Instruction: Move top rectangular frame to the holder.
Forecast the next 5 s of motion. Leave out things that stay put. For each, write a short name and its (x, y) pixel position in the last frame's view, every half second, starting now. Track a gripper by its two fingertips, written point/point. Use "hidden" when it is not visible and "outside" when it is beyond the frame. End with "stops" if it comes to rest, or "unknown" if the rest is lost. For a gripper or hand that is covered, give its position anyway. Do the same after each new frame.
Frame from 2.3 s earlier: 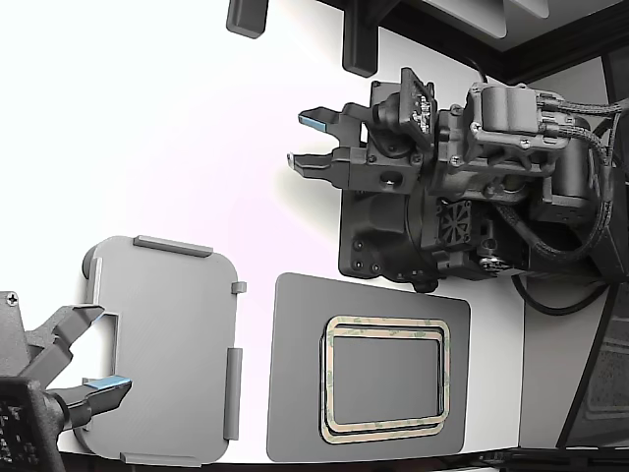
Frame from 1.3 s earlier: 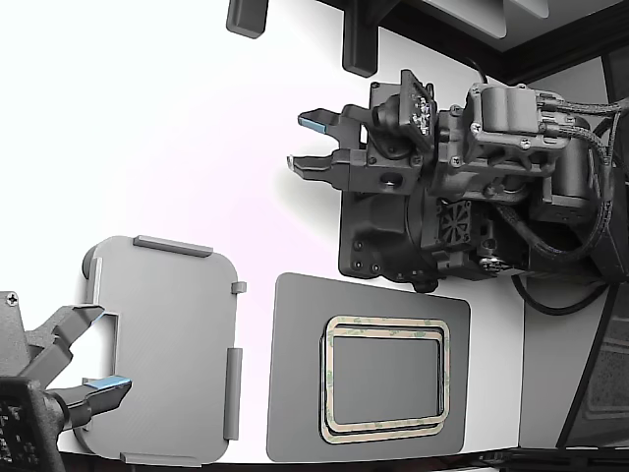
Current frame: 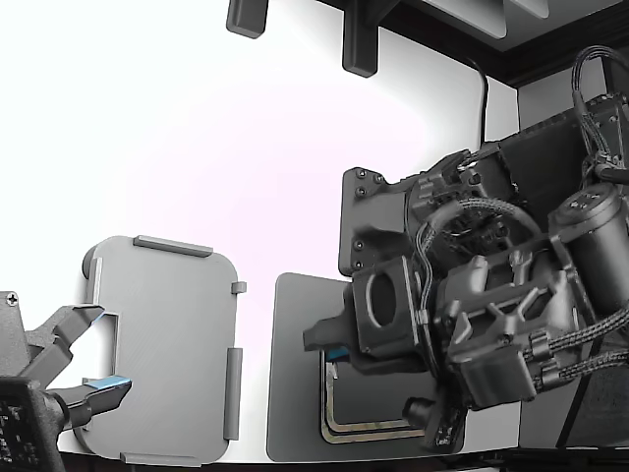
beige rectangular frame: (388, 374) (388, 374) (388, 374) (388, 374) (388, 374) (388, 374) (389, 373) (391, 379) (391, 404) (391, 439) (336, 434)
right gripper: (326, 356)/(305, 343) (342, 398)/(322, 395) (344, 401)/(324, 399) (346, 403)/(325, 402) (342, 398)/(322, 398) (339, 393)/(322, 393) (333, 390)/(325, 390) (333, 386)/(327, 385) (335, 388)/(330, 385) (336, 394)/(331, 388) (304, 361)/(303, 355)

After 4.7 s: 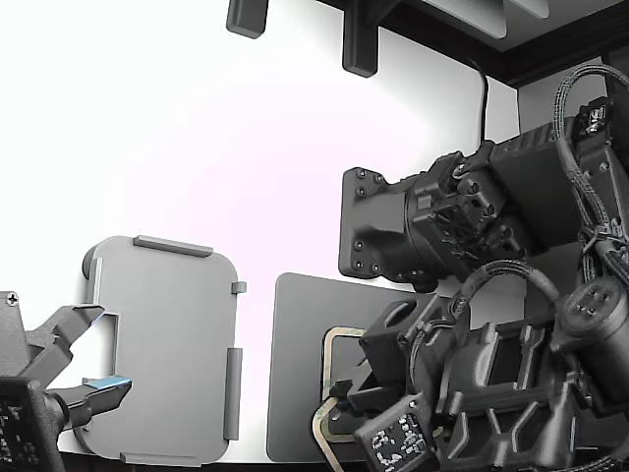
beige rectangular frame: (391, 452) (299, 422) (222, 381) (180, 358) (170, 355) (169, 352) stops
right gripper: (336, 396)/(332, 389) (282, 338)/(283, 332) (219, 282)/(220, 276) (177, 258)/(178, 252) (169, 257)/(170, 251) (169, 256)/(170, 250) (169, 256)/(170, 250) (168, 261)/(170, 251) (169, 265)/(172, 249) (171, 266)/(175, 245) (200, 210)/(195, 212)

